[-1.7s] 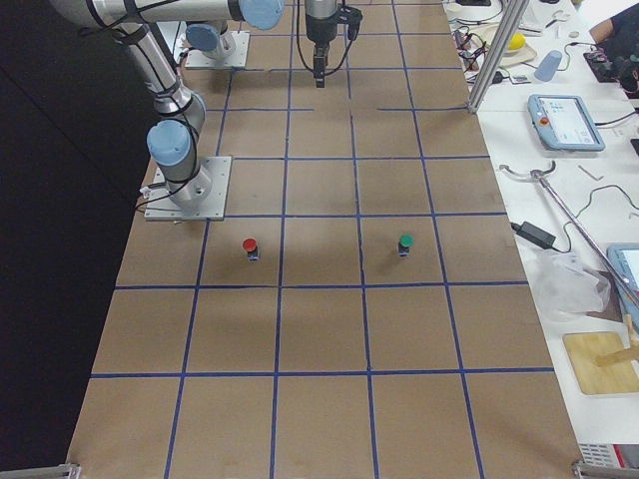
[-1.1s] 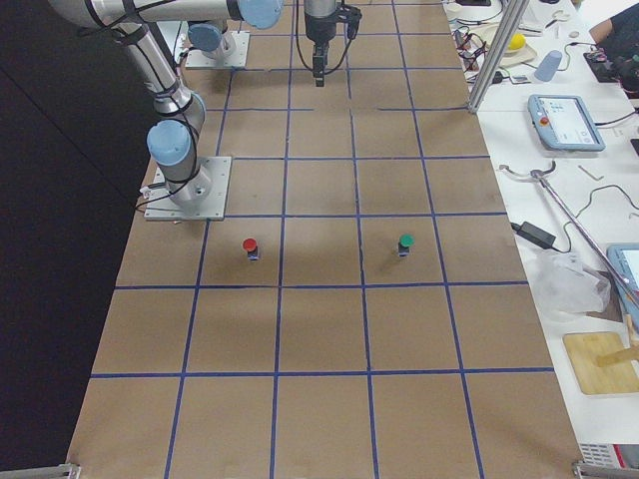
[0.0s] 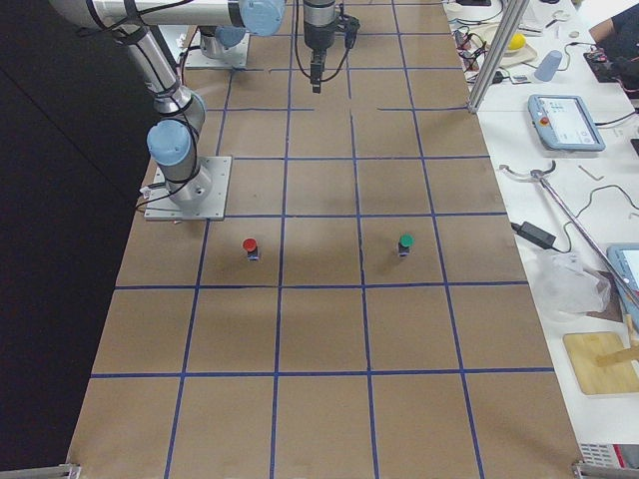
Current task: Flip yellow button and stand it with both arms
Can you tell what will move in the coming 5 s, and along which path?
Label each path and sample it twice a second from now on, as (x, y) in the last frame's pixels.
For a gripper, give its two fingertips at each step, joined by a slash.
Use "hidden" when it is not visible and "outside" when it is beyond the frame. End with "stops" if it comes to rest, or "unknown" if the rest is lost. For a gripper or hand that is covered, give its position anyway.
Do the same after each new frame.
robot's left gripper: outside outside (341, 2)/(330, 8) (340, 5)/(329, 13) (338, 9)/(332, 13) (341, 7)/(335, 10) (339, 16)/(335, 16) (338, 13)/(335, 6) outside stops
robot's right gripper: (321, 73)/(317, 92) (321, 73)/(316, 93) (321, 73)/(316, 93) (320, 74)/(316, 93) (320, 73)/(316, 93) (321, 73)/(317, 93) (328, 60)/(319, 83) (342, 51)/(326, 74) (360, 34)/(337, 54) (362, 19)/(337, 36) (361, 0)/(336, 18)

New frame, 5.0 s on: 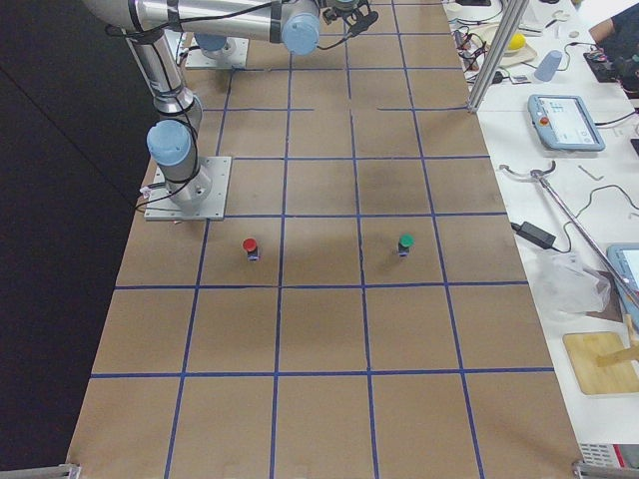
yellow push button: hidden hidden hidden hidden hidden hidden hidden hidden (350, 50) (352, 81) (354, 120)
robot's left gripper: outside outside outside outside outside outside (346, 2)/outside (343, 4)/outside (340, 12)/outside (337, 16)/(338, 5) (340, 4)/(340, 4)
robot's right gripper: (360, 1)/(336, 19) outside/(338, 10) outside/(336, 9) outside/(337, 8) outside/(338, 4) outside/(340, 2) outside/(341, 2) (360, 1)/(348, 8) (376, 29)/(364, 37) (371, 68)/(364, 79) (361, 106)/(360, 117)

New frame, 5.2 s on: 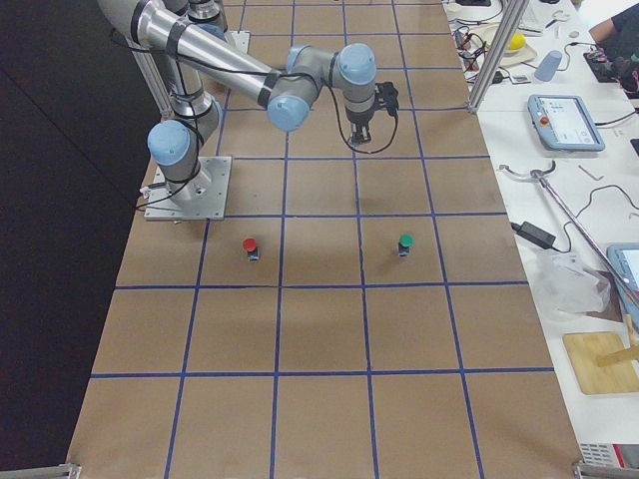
yellow push button: (355, 139) (348, 181) (341, 224) (339, 240) stops
robot's right gripper: (360, 129)/(363, 140) (353, 178)/(361, 187) (341, 213)/(352, 219) (333, 231)/(345, 235) (332, 235)/(344, 238) (327, 233)/(348, 240) (322, 208)/(344, 226) (321, 161)/(332, 185) (328, 113)/(327, 139) (327, 82)/(322, 103) (322, 66)/(316, 86)

